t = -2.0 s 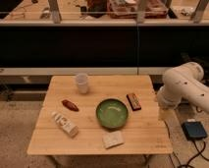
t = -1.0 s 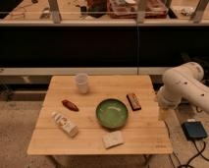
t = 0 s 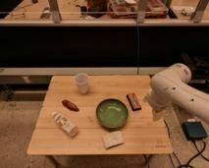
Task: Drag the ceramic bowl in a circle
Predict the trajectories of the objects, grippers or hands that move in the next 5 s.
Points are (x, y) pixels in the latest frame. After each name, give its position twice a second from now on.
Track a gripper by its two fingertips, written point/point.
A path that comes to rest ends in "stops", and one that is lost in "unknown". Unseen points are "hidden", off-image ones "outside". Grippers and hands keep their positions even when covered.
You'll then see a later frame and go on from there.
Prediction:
robot's right gripper: (154, 119)/(142, 100) (151, 118)/(135, 102) (145, 114)/(127, 104) (140, 112)/(122, 107) (136, 110)/(119, 107) (133, 109)/(116, 106) (130, 107)/(119, 105) (131, 105)/(118, 102) (135, 106)/(116, 102) (135, 112)/(116, 109) (134, 115)/(115, 112)

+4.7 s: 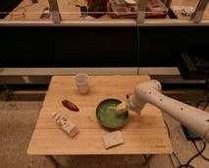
green ceramic bowl: (112, 114) (112, 114) (112, 114) (112, 116) (112, 116) (112, 116) (112, 116) (107, 117) (105, 115) (105, 111) (104, 104)
robot's right gripper: (135, 114)/(116, 111) (132, 115)/(114, 112) (129, 108)/(121, 107) (127, 107)/(122, 106) (135, 108)/(120, 106) (135, 109)/(117, 108) (128, 111)/(111, 112) (122, 112)/(115, 112) (121, 112)/(120, 112) (119, 107)/(118, 107) (118, 100)/(117, 100)

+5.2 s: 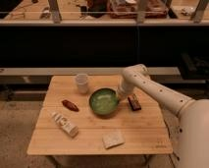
green ceramic bowl: (104, 102) (105, 102) (106, 102) (107, 103) (107, 103) (108, 103) (109, 104) (108, 104) (106, 104) (105, 104) (104, 104)
robot's right gripper: (118, 99)/(116, 99) (121, 102)/(119, 102) (122, 99)/(117, 99) (120, 101)/(115, 101) (119, 98)/(114, 99) (119, 99)/(113, 99) (125, 98)/(119, 99) (114, 97)/(109, 98) (116, 97)/(111, 98) (123, 96)/(118, 97) (116, 96)/(110, 98)

